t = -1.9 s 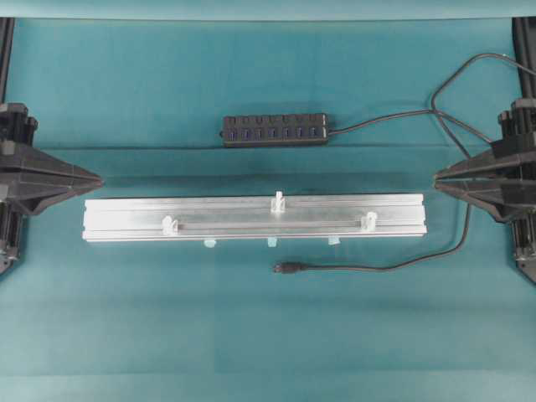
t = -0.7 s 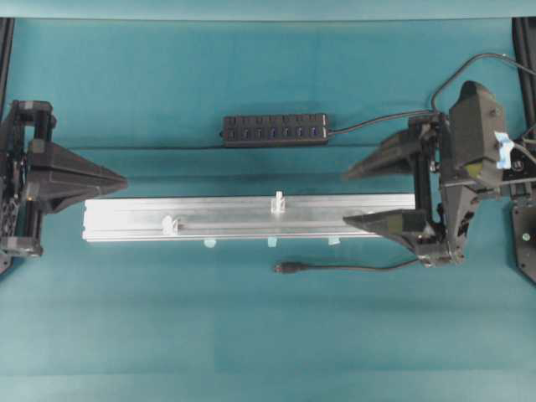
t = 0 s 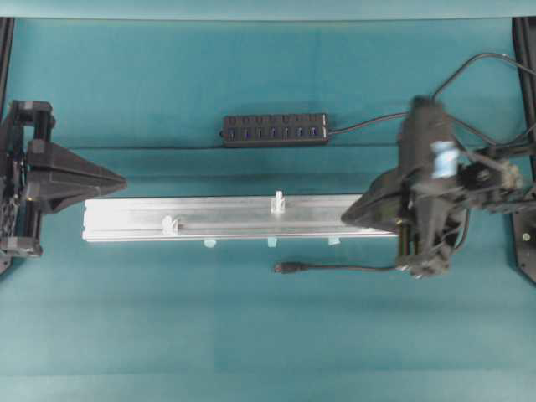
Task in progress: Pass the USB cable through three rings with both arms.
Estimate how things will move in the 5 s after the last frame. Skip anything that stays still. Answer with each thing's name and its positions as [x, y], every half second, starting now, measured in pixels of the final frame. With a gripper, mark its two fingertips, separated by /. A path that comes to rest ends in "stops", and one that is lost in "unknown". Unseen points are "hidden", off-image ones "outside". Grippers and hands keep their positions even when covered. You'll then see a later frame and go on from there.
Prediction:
robot's right gripper: [348, 216]/[348, 215] [337, 242]/[337, 240] [334, 286]/[336, 227] [328, 286]/[331, 233] [321, 292]/[322, 242] [315, 292]/[313, 245] [315, 293]/[314, 247] [314, 293]/[312, 248] [313, 281]/[312, 259] [310, 262]/[310, 259] [310, 265]/[310, 262]

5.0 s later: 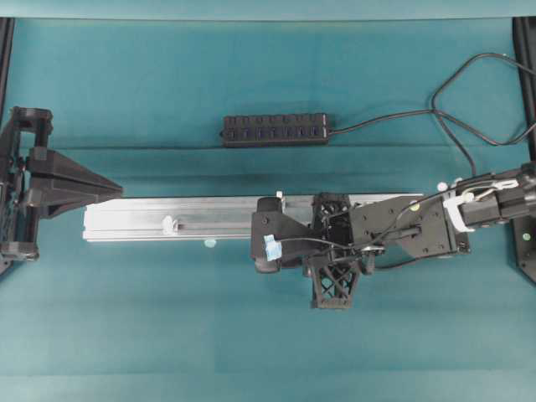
black USB cable: [430, 165] [430, 167] [429, 167] [443, 155] [457, 144] [469, 135] [471, 134] [468, 135] [465, 136] [461, 137] [458, 138]
robot's left gripper: [119, 189]/[118, 190] [119, 189]/[118, 191] [119, 186]/[119, 187] [119, 186]/[119, 187] [118, 185]/[118, 186] [119, 185]/[119, 186] [120, 184]/[120, 185] [122, 183]/[121, 185] [124, 182]/[124, 184] [158, 182]/[158, 184] [216, 177]/[216, 178]
robot's right gripper: [310, 265]/[310, 262] [316, 272]/[316, 269] [315, 275]/[314, 273] [360, 246]/[360, 243] [402, 213]/[402, 210] [430, 217]/[430, 214] [438, 220]/[438, 217] [418, 222]/[418, 219] [396, 223]/[396, 220] [383, 225]/[383, 222] [382, 227]/[382, 225]

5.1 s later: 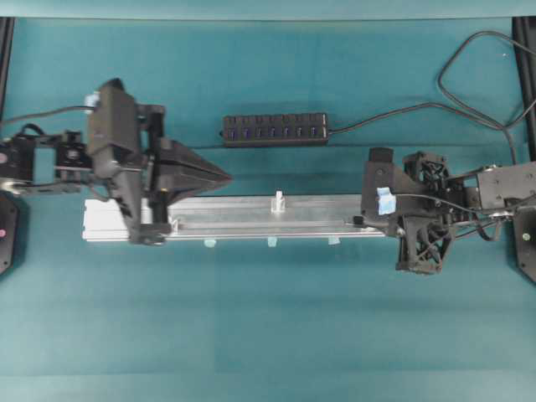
robot's left gripper: [228, 177]/[228, 179] [253, 169]/[256, 194] [307, 167]/[315, 216] [331, 191]/[339, 238] [349, 194]/[357, 240] [354, 198]/[362, 243] [354, 205]/[359, 238] [357, 217]/[358, 229] [358, 217]/[359, 228] [354, 217]/[356, 229] [342, 214]/[343, 225]
robot's right gripper: [382, 227]/[382, 224] [379, 227]/[379, 224] [376, 227]/[376, 224] [376, 227]/[376, 224] [376, 227]/[376, 224] [375, 226]/[375, 224] [374, 227]/[374, 224] [374, 226]/[374, 223] [374, 227]/[374, 224] [377, 231]/[378, 223] [380, 246]/[385, 197]

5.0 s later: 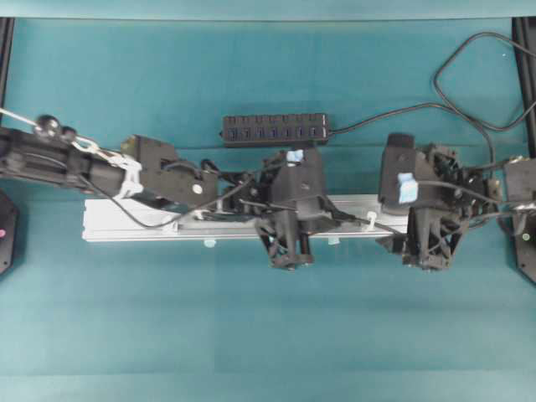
black USB cable: [448, 140] [444, 140] [443, 141] [443, 141] [442, 141] [442, 141] [440, 141] [436, 141] [432, 140] [427, 139] [424, 138]
robot's left gripper: [342, 214]/[343, 225] [332, 197]/[333, 209] [334, 197]/[333, 210] [334, 198]/[333, 210] [330, 197]/[330, 209] [319, 179]/[318, 228] [268, 166]/[267, 222] [223, 168]/[223, 223] [220, 168]/[220, 223] [208, 170]/[209, 225] [209, 172]/[210, 226]
robot's right gripper: [380, 246]/[385, 197] [358, 236]/[364, 187] [346, 231]/[353, 184] [341, 213]/[345, 191] [339, 203]/[339, 201] [344, 205]/[344, 203] [331, 199]/[331, 197] [323, 200]/[323, 198] [313, 201]/[313, 199] [299, 202]/[299, 200] [290, 202]/[290, 200]

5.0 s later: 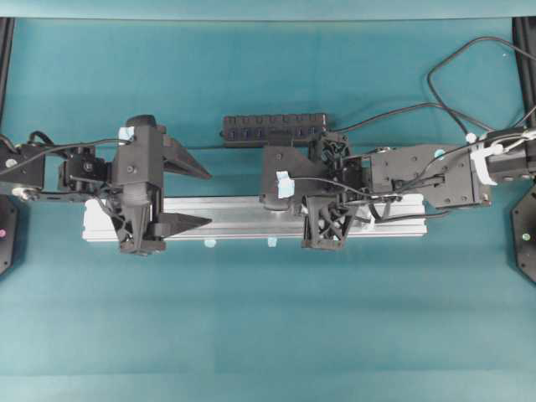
black USB cable: [424, 138] [421, 138] [421, 138] [421, 138] [421, 138] [421, 138] [421, 138] [419, 139] [410, 141] [404, 142] [402, 142]
robot's left gripper: [209, 172]/[210, 226] [227, 176]/[228, 227] [256, 173]/[259, 222] [269, 174]/[273, 222] [271, 178]/[277, 217] [269, 184]/[273, 217] [270, 198]/[271, 208] [267, 197]/[268, 207] [244, 198]/[245, 208] [238, 192]/[239, 203] [238, 192]/[239, 202]
robot's right gripper: [290, 202]/[290, 200] [284, 202]/[284, 200] [284, 203]/[284, 201] [283, 204]/[284, 202] [283, 204]/[283, 202] [283, 205]/[283, 203] [282, 206]/[283, 204] [285, 211]/[286, 200] [280, 227]/[285, 173] [258, 222]/[264, 168] [250, 221]/[256, 169]

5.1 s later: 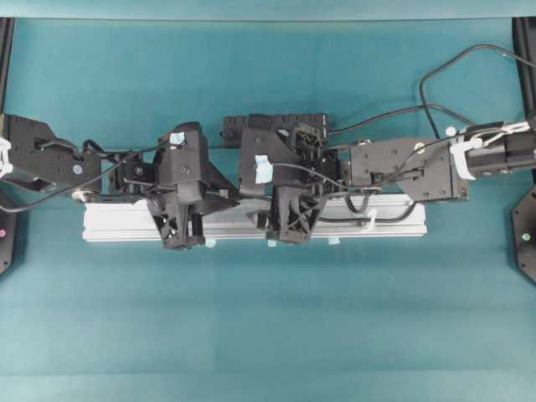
black USB cable: [402, 142] [402, 142] [401, 142] [399, 143] [396, 145] [392, 148] [388, 149] [384, 150] [380, 151] [377, 152] [374, 153]
robot's left gripper: [238, 192]/[239, 202] [238, 192]/[239, 203] [238, 191]/[239, 202] [220, 174]/[224, 217] [147, 167]/[148, 208] [120, 167]/[122, 208] [124, 170]/[126, 211] [118, 173]/[120, 213] [110, 175]/[113, 214] stops
robot's right gripper: [249, 218]/[255, 168] [249, 199]/[251, 185] [247, 197]/[247, 195] [241, 194]/[241, 192] [234, 194]/[234, 192] [236, 210]/[236, 208] [227, 223]/[227, 221] [213, 225]/[213, 223] [210, 220]/[210, 218] [205, 221]/[205, 219] [198, 223]/[198, 221]

